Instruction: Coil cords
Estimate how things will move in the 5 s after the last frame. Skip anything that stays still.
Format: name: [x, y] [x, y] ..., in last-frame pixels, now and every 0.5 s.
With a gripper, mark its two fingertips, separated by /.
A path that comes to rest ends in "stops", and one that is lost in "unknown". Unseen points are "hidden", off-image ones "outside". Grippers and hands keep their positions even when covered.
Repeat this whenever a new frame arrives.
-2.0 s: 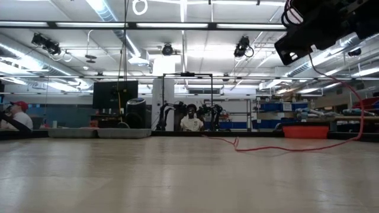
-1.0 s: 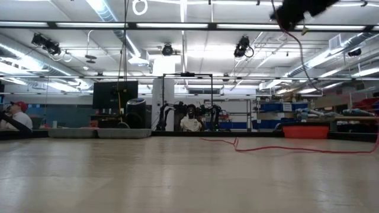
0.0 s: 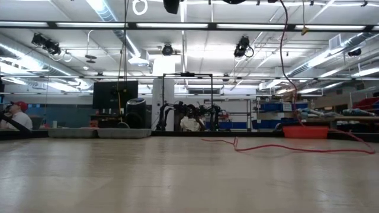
red cord: [302, 121] [302, 121] [298, 121] [304, 119] [308, 112] [308, 112] [311, 111] [311, 110] [307, 108] [304, 108] [296, 109]
black spool: [234, 1] [234, 1] [234, 2] hidden hidden hidden hidden hidden hidden [249, 1] hidden
robot's left gripper: outside outside outside outside [252, 12]/[262, 1] [266, 23]/[277, 14] [270, 24]/[281, 15] [273, 18]/[284, 7] [275, 21]/[286, 10] [274, 22]/[275, 20] [258, 38]/[258, 38]

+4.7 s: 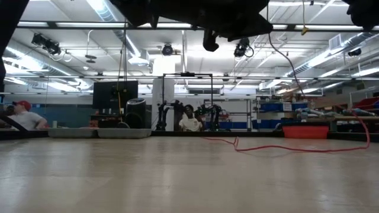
red cord: [303, 109] [291, 110] [283, 110] [295, 108] [308, 107] [307, 107] [306, 107] [305, 108] [307, 107] [305, 106] [297, 105]
black spool: [249, 1] hidden hidden [267, 15] [255, 32] hidden hidden hidden hidden [268, 3] [269, 4]
robot's left gripper: [271, 29]/[271, 29] [248, 36]/[248, 36] [228, 39]/[228, 39] [238, 4]/[238, 4] outside [261, 8]/[261, 8] [260, 14]/[267, 9] [269, 33]/[279, 27] [284, 45]/[295, 38] [283, 44]/[293, 35] [285, 38]/[287, 36]
robot's right gripper: outside outside outside [274, 8]/[274, 8] [257, 23]/[257, 23] [249, 13]/[249, 13] [249, 3]/[249, 3] outside outside outside outside

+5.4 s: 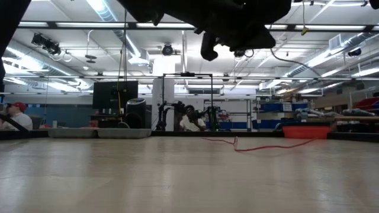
red cord: [291, 104] [269, 98] [255, 88] [258, 85] [267, 89] [267, 86] [264, 84] stops
black spool: [269, 5] hidden [258, 2] [254, 9] [249, 22] [248, 16] [253, 9] [258, 6] [261, 3] stops
robot's left gripper: [275, 42]/[275, 42] [239, 41]/[239, 41] [211, 7]/[211, 7] outside outside outside outside outside [241, 12]/[246, 11] [263, 12]/[269, 7] [243, 18]/[250, 13]
robot's right gripper: outside outside outside outside [255, 15]/[255, 15] [254, 9]/[254, 9] outside outside outside stops

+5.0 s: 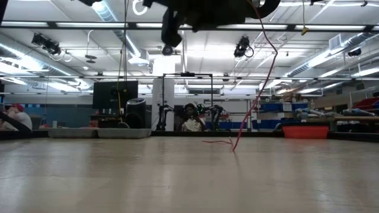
red cord: [265, 82] [267, 82] [268, 82] [268, 82] [266, 82] [264, 82] [268, 85] [279, 95] [265, 95] [269, 96] [280, 98]
black spool: [261, 2] [260, 1] [259, 1] [257, 1] [257, 2] [257, 4] [256, 7] [258, 3] hidden hidden [246, 15]
robot's left gripper: [243, 18]/[250, 13] [253, 23]/[267, 9] [251, 24]/[267, 15] [250, 17]/[265, 4] [252, 13]/[261, 5] [256, 7]/[256, 7] outside [285, 20]/[285, 20] [255, 28]/[255, 28] [267, 17]/[267, 17] [280, 18]/[280, 18]
robot's right gripper: outside outside outside outside outside outside outside outside outside [258, 3]/[258, 3] [254, 5]/[254, 5]

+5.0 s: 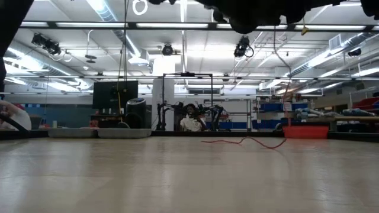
red cord: [280, 98] [276, 99] [279, 98] [283, 99] [280, 99] [277, 98] [274, 98] [273, 99] [264, 100] [251, 97] [246, 86]
black spool: [246, 15] [249, 10] [255, 7] [250, 13] [252, 10] [253, 7] [255, 5] [256, 5] [255, 4] [251, 1] [248, 2]
robot's left gripper: [280, 18]/[280, 18] [267, 39]/[270, 40] [268, 60]/[275, 59] [277, 54]/[284, 49] [277, 41]/[284, 34] [278, 41]/[282, 37] [278, 41]/[278, 41] [285, 44]/[285, 44] [274, 57]/[274, 57] [250, 67]/[250, 67] [250, 51]/[250, 51]
robot's right gripper: [254, 5]/[254, 5] outside outside outside outside outside outside [254, 11]/[254, 11] outside outside outside

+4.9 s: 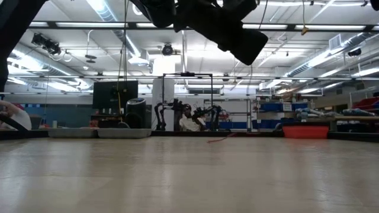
red cord: [249, 86] [236, 89] [238, 88] [241, 88] [247, 92] [253, 97] [259, 97] [264, 98] stops
black spool: [243, 1] [271, 7] [270, 25] [269, 43] [261, 46] [253, 38] [251, 28] [250, 22] [252, 17] [253, 15] [254, 14]
robot's left gripper: [256, 51]/[256, 51] [245, 51]/[245, 51] [246, 37]/[246, 37] [245, 35]/[245, 35] [261, 28]/[261, 28] [263, 27]/[263, 27] [263, 27]/[263, 27] [261, 32]/[265, 34] [256, 42]/[261, 43] [261, 48]/[267, 48] [256, 56]/[261, 55]
robot's right gripper: outside outside [277, 22]/[277, 22] [277, 34]/[277, 34] [266, 42]/[266, 42] [259, 32]/[259, 32] [257, 18]/[257, 18] [258, 16]/[258, 16] [260, 10]/[260, 10] stops

